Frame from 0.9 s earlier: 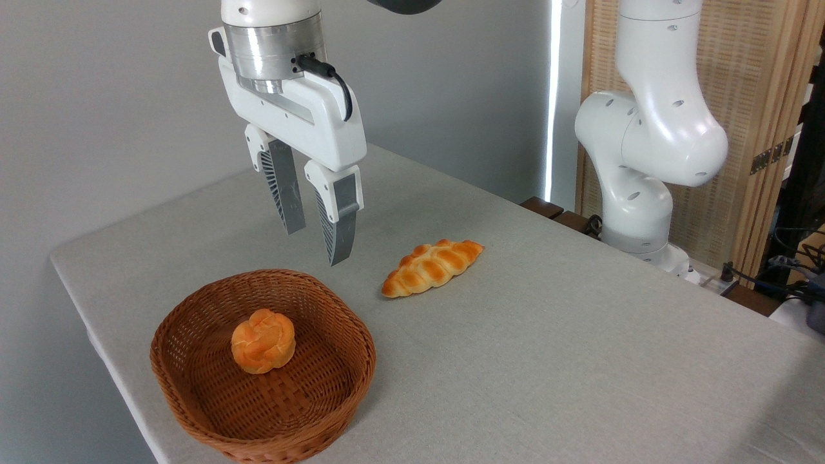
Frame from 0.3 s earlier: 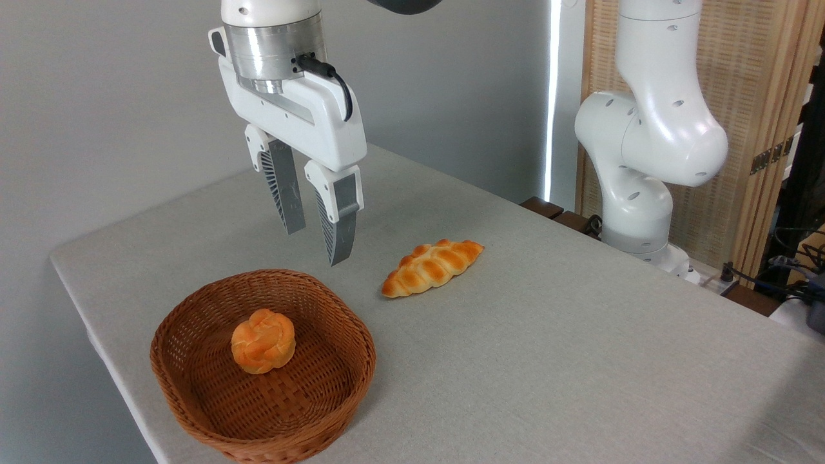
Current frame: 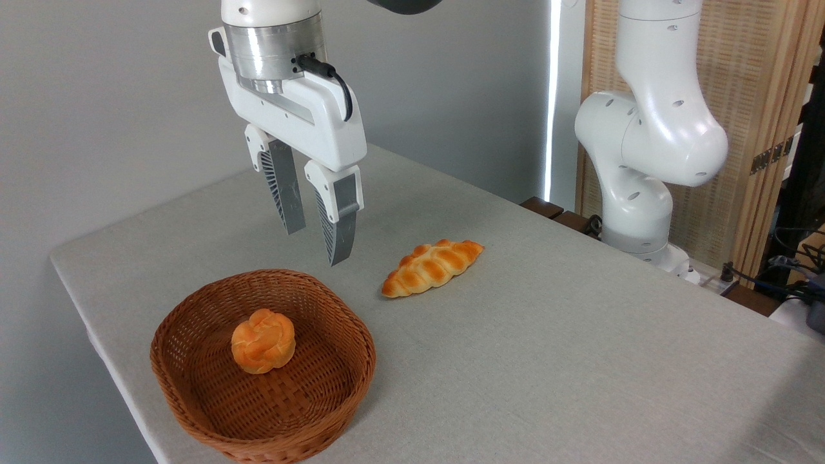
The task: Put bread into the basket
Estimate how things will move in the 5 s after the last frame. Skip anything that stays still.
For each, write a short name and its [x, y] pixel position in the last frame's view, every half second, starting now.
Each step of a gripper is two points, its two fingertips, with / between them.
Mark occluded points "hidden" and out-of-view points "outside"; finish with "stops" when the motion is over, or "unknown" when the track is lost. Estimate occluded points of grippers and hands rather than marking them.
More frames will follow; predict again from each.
robot gripper: [297, 231]/[340, 262] [294, 226]/[336, 259] [324, 219]/[363, 251] [371, 225]/[406, 256] [405, 234]/[436, 264] [413, 237]/[443, 268] [416, 241]/[445, 272] [414, 246]/[443, 276] [416, 250]/[440, 275] stops

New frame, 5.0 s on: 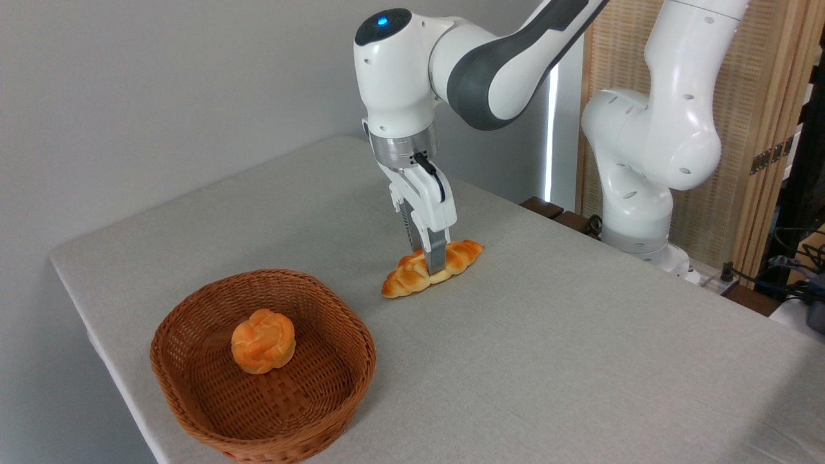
long braided bread: [432, 267] [393, 250] [349, 282] [304, 314] [281, 340] [277, 344] [277, 345] [294, 388] stops
robot gripper: [419, 254]/[437, 272] [383, 236]/[400, 253] [339, 265]/[357, 283] [295, 293]/[314, 313] [272, 318]/[293, 340] [267, 320]/[290, 347] [263, 316]/[295, 352] [263, 314]/[295, 353] [253, 290]/[291, 330] [286, 214]/[325, 246] [299, 222]/[340, 254]

